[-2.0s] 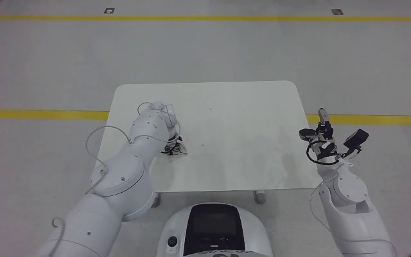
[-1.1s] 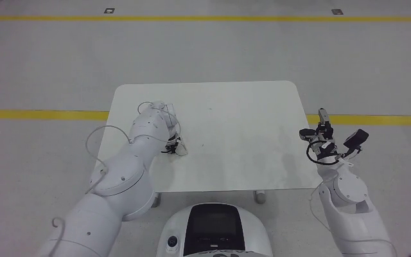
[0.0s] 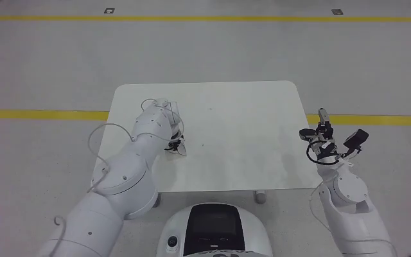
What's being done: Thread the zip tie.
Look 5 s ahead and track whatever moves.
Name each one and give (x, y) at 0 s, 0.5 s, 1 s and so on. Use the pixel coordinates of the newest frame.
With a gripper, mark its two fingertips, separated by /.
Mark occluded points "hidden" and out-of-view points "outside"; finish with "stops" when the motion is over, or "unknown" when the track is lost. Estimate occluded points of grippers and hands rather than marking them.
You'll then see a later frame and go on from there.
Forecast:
clear tray of zip ties: (175, 147) (175, 147) (175, 147) (177, 145) (177, 143) (178, 141) (178, 141) stops
robot's left gripper: (175, 146)/(175, 146) (175, 146)/(175, 146) (176, 146)/(176, 145) (177, 142)/(178, 142) (179, 140)/(179, 140) (180, 137)/(180, 137) (180, 136)/(180, 136) (178, 135)/(179, 135) (179, 132)/(180, 132) stops

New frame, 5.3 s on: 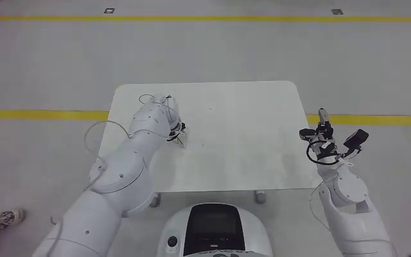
robot's left gripper: (175, 133)/(179, 132) (172, 135)/(180, 134) (169, 138)/(179, 137) (171, 140)/(177, 139) (172, 139)/(178, 138) (170, 141)/(179, 139) (173, 140)/(178, 138) (171, 141)/(178, 140) (174, 142)/(174, 142) (175, 139)/(175, 139) (175, 135)/(175, 135)

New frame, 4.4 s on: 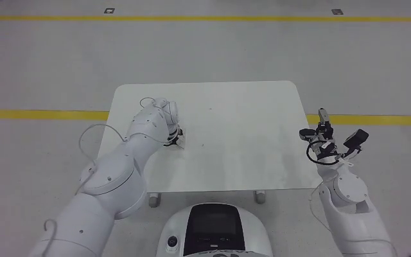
black zip tie: hidden hidden hidden hidden (179, 110) (182, 118) (183, 124) (182, 123) (177, 127) (176, 131) (177, 134)
robot's left gripper: (174, 139)/(175, 139) (175, 136)/(176, 136) (177, 134)/(177, 134) (181, 127)/(182, 127) (179, 114)/(179, 114) (181, 121)/(181, 121) (183, 126)/(184, 126) (183, 126)/(183, 126) (178, 131)/(178, 131) (176, 134)/(176, 134) (177, 137)/(177, 137)
robot's right gripper: (323, 107)/(304, 130) (324, 107)/(304, 130) (324, 107)/(304, 130) (324, 107)/(304, 130) (324, 107)/(304, 130) (324, 107)/(304, 130) (324, 107)/(304, 130) (324, 107)/(304, 130) (324, 107)/(304, 130) (321, 104)/(299, 127) (297, 88)/(275, 114)

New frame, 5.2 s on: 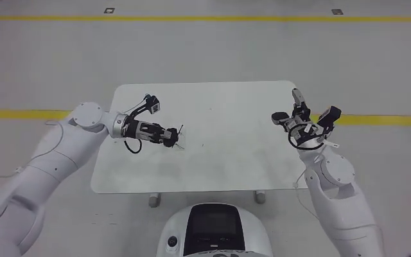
black zip tie: (178, 136) (187, 142) stops
robot's left gripper: (178, 139)/(178, 138) (189, 147)/(189, 147) stops
robot's right gripper: (296, 88)/(275, 114) (258, 95)/(244, 125) (248, 97)/(236, 127) (242, 98)/(230, 130) (206, 103)/(206, 134) (207, 101)/(203, 134) (207, 101)/(200, 135) (201, 109)/(196, 135) (195, 122)/(193, 133) (191, 126)/(190, 132) (191, 127)/(191, 128)

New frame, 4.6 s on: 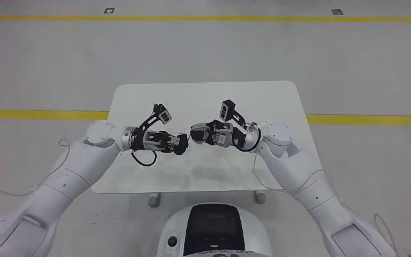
black zip tie: (187, 140) (188, 140) (189, 140) (189, 141) (192, 133) (194, 126) (196, 120) (194, 123) stops
robot's left gripper: (188, 144)/(188, 144) (188, 144)/(188, 144) (188, 144)/(188, 144) (188, 151)/(178, 134) (188, 140)/(170, 120) (191, 135)/(175, 114) (194, 132)/(177, 111) (196, 130)/(180, 109) (195, 129)/(180, 110) (196, 131)/(181, 112) (196, 133)/(181, 115)
robot's right gripper: (191, 126)/(190, 132) (191, 127)/(191, 128) (192, 127)/(192, 128) (193, 126)/(193, 126) (204, 112)/(203, 112) (210, 106)/(209, 107) (209, 107)/(209, 107) (206, 112)/(206, 112) stops

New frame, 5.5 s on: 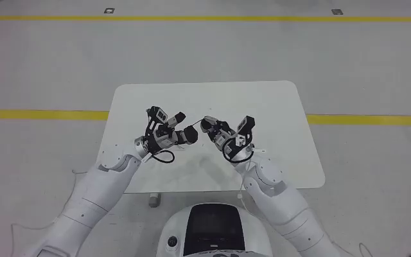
black zip tie: (192, 126) (194, 128) (196, 130) (195, 131) (194, 131) (193, 131) (193, 132) (192, 131) (192, 132) (191, 134) (179, 138)
robot's left gripper: (197, 134)/(182, 115) (197, 133)/(183, 114) (198, 133)/(189, 117) (199, 132)/(193, 120) (200, 132)/(195, 122) (200, 132)/(196, 124) (200, 131)/(198, 126) (200, 129)/(200, 129) (197, 129)/(197, 129) (195, 133)/(195, 133) (179, 139)/(179, 139)
robot's right gripper: (205, 116)/(204, 116) (207, 119)/(207, 119) (208, 122)/(208, 123) (206, 123)/(206, 124) (205, 123)/(205, 124) (205, 124)/(205, 124) (205, 125)/(205, 125) (204, 125)/(204, 125) (208, 117)/(208, 130) (212, 114)/(209, 135) (206, 116)/(203, 143)

